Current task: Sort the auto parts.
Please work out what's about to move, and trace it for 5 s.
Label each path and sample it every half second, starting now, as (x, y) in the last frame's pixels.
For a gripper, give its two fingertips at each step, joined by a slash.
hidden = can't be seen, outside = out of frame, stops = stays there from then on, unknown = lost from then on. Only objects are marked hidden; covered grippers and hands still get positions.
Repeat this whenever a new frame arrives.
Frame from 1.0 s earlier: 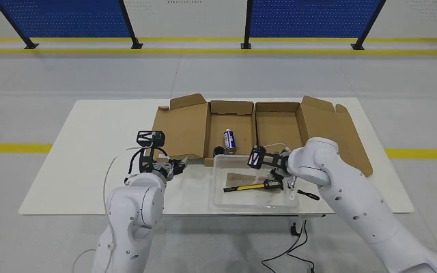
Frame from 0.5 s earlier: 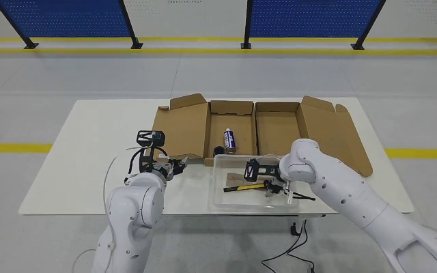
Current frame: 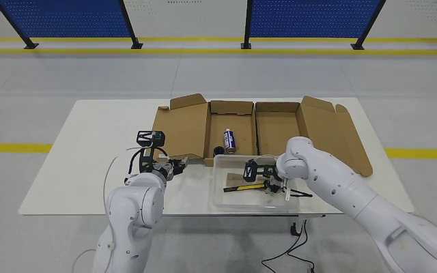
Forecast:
yellow and black hammer: (256, 186) (255, 187) (252, 186) (248, 178) (246, 166) (247, 157) (263, 132) (277, 121) (282, 126) (285, 132) (281, 138)
robot's right gripper: (266, 193)/(270, 175) (265, 194)/(268, 178) (263, 189)/(264, 181) (258, 183)/(261, 175) (256, 176)/(259, 168) (255, 167)/(258, 159) (266, 146)/(272, 140) (284, 122)/(292, 121) (286, 133)/(293, 134) (277, 137)/(293, 141) (270, 125)/(294, 128)

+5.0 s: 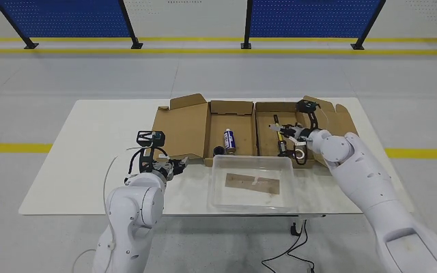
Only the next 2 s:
robot's right gripper: (270, 125)/(294, 128) (284, 126)/(310, 122) (308, 148)/(334, 145) (310, 152)/(336, 148) (310, 152)/(336, 148)

